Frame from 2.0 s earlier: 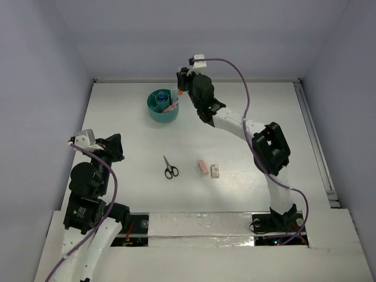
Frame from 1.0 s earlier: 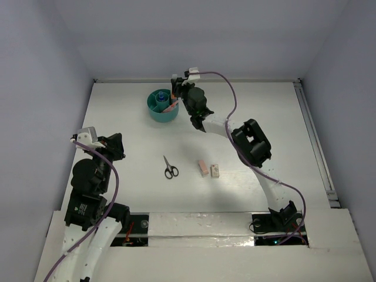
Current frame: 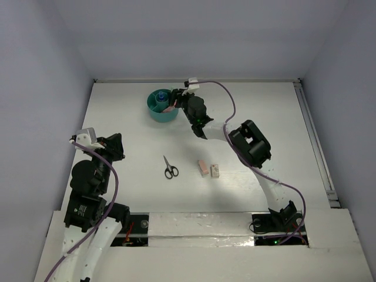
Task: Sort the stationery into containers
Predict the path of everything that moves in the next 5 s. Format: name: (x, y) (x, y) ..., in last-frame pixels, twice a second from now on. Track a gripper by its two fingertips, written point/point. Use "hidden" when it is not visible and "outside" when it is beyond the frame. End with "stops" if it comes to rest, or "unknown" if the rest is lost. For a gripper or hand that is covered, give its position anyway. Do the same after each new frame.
orange highlighter: (175, 99) (175, 96) hidden hidden hidden (173, 91) (171, 90) (171, 90) (171, 90) (171, 90) hidden
pink eraser: (203, 167) (203, 167) (203, 167) (203, 167) (203, 167) (203, 167) (203, 167) (203, 168) (200, 164) (184, 143) (157, 110)
robot's right gripper: (169, 91)/(180, 89) (170, 83)/(170, 83) (154, 116)/(154, 116) (160, 116)/(160, 116) (177, 120)/(177, 120) (177, 112)/(177, 112) (169, 158)/(172, 155) (195, 154)/(204, 149) (202, 163)/(205, 161) (181, 137)/(185, 135) (152, 105)/(155, 102)

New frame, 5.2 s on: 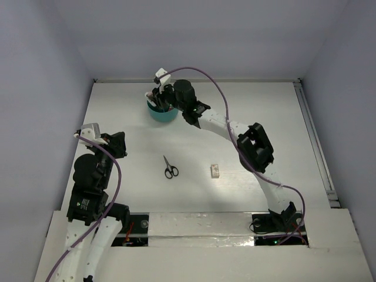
pink eraser: (151, 99) (150, 102) (150, 105) (151, 105) hidden (156, 109) (156, 109) (156, 109) (156, 109) (156, 109) hidden
white printed eraser: (215, 171) (215, 171) (215, 171) (215, 171) (215, 171) (215, 171) (215, 171) (214, 170) (186, 141) (160, 115) hidden
robot's right gripper: (149, 97)/(151, 94) (146, 103)/(149, 99) (148, 103)/(150, 100) (151, 104)/(153, 101) (152, 109)/(157, 100) (172, 106)/(172, 106) (208, 155)/(222, 153) (213, 167)/(218, 166) (183, 129)/(188, 128) (146, 103)/(150, 99) (143, 97)/(146, 93)

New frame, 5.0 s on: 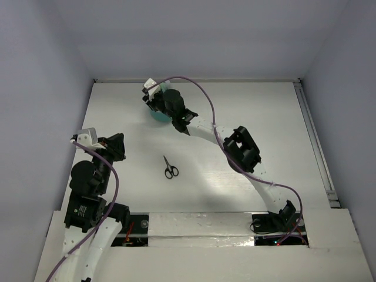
robot's left gripper: (119, 133)/(122, 133) (120, 133)/(122, 132) (120, 133)/(122, 132) (120, 133)/(123, 132) (132, 132)/(134, 132) (157, 150)/(158, 150) (166, 159)/(171, 158) (169, 165)/(174, 164) (170, 166)/(173, 166) (161, 170)/(166, 169) (162, 174)/(166, 173)
robot's right gripper: (143, 97)/(146, 93) (147, 102)/(150, 98) (152, 107)/(157, 102) (156, 103)/(163, 97) (162, 111)/(162, 111) (173, 101)/(173, 101) (171, 105)/(171, 105) (176, 102)/(176, 102) (182, 102)/(182, 102) (186, 116)/(186, 116) (187, 125)/(187, 125)

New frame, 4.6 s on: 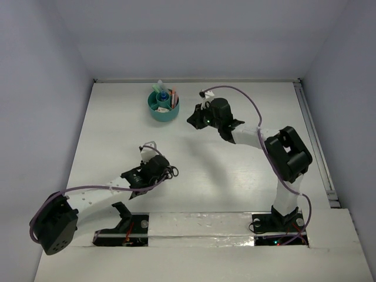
black-handled scissors: (170, 168) (170, 167) (170, 166) (170, 166) (169, 161) (166, 152) (163, 137) (156, 109) (155, 102) (155, 101) (155, 110)
robot's left gripper: (160, 171)/(166, 170) (162, 174)/(166, 173) (164, 172)/(169, 171) (166, 172)/(170, 171) (163, 171)/(167, 171) (161, 163)/(163, 162) (162, 149)/(163, 148) (152, 111)/(153, 110) (151, 99)/(151, 98) (155, 105)/(155, 104) (154, 120)/(154, 119)
robot's right gripper: (187, 120)/(187, 120) (187, 125)/(187, 125) (185, 127)/(185, 127) (185, 127)/(185, 127) (182, 126)/(186, 124) (181, 137)/(188, 134) (175, 145)/(183, 139) (177, 128)/(187, 120) (189, 114)/(202, 108) (189, 115)/(202, 109) (183, 117)/(185, 116)

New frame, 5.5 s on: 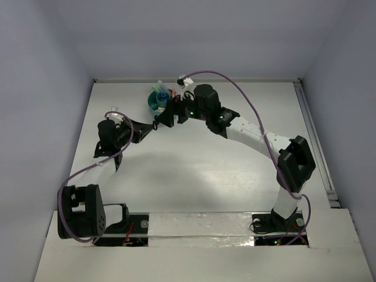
black-handled scissors: (156, 120) (156, 127) (156, 132) (165, 139) (172, 145) (172, 147) (173, 150) (169, 143) (158, 121) (149, 86) (150, 90)
robot's left gripper: (153, 125)/(153, 125) (149, 125)/(150, 124) (151, 137)/(152, 136) (160, 141)/(161, 141) (168, 147)/(168, 147) (170, 148)/(171, 148) (171, 150)/(172, 149) (156, 127)/(163, 125) (119, 126)/(133, 123) (121, 131)/(136, 128) (122, 131)/(137, 128)
robot's right gripper: (157, 119)/(168, 111) (158, 128)/(168, 122) (162, 134)/(163, 132) (172, 141)/(171, 128) (178, 158)/(171, 139) (174, 156)/(168, 144) (170, 151)/(170, 151) (168, 148)/(168, 148) (151, 114)/(151, 114) (147, 77)/(147, 77) (150, 81)/(150, 81)

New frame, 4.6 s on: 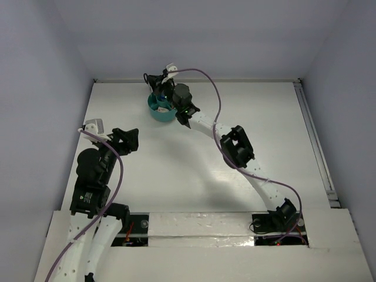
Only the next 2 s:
black-handled scissors: (149, 83) (151, 92) (151, 98) stops
robot's left gripper: (121, 131)/(137, 128) (122, 131)/(137, 128) (121, 131)/(137, 128) (118, 130)/(136, 127) (114, 121)/(133, 118)
robot's right gripper: (148, 76)/(148, 76) (151, 84)/(152, 84) (144, 84)/(157, 77) (175, 83)/(175, 83) (232, 81)/(254, 80)

